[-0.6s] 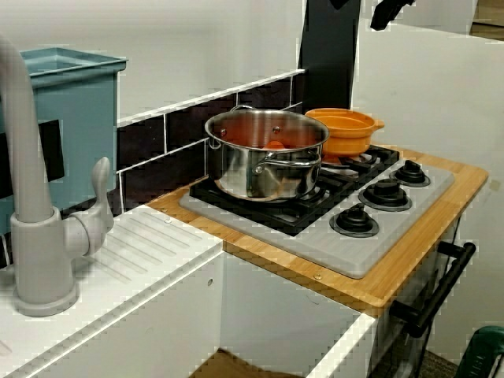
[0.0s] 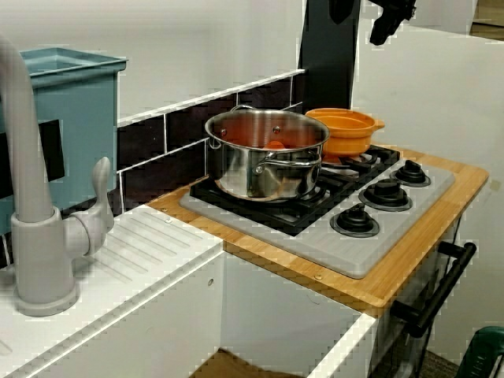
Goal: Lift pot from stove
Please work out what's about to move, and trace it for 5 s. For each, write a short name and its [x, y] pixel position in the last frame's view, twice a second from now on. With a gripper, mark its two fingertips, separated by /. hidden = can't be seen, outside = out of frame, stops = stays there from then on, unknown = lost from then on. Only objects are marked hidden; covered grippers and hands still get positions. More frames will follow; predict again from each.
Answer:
orange plastic pot: [343, 132] [343, 132] [343, 132] [343, 132] [343, 132] [342, 132] [342, 133] [340, 133] [334, 133] [329, 132] [326, 132]
black robot gripper: [338, 22]/[376, 43] [339, 51]/[366, 75] [340, 80]/[357, 106] [332, 101]/[346, 126] [332, 115]/[347, 141] [334, 122]/[350, 149] [337, 126]/[355, 154] [340, 130]/[358, 159] [337, 141]/[350, 161] [335, 151]/[343, 164] [334, 153]/[339, 164]

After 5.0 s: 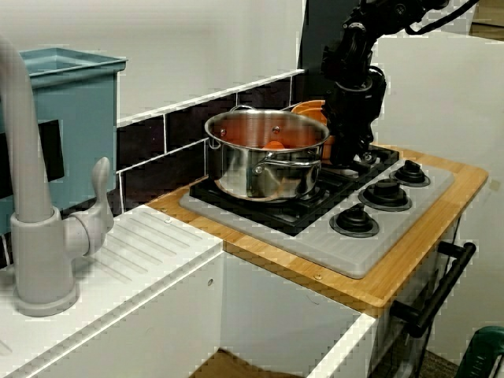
orange plastic pot: [326, 132] [323, 115] [320, 99] [321, 81] [323, 62] [325, 50] [326, 43] [327, 36] [333, 28] [340, 21] [348, 17]
black robot gripper: [334, 153]/[339, 164] [334, 140]/[339, 151] [333, 128]/[339, 139] [336, 109]/[342, 120] [341, 86]/[347, 97] [344, 72]/[349, 83] [344, 65]/[350, 76] [346, 58]/[351, 69] [351, 51]/[356, 62] [356, 45]/[361, 55] [363, 42]/[368, 53]

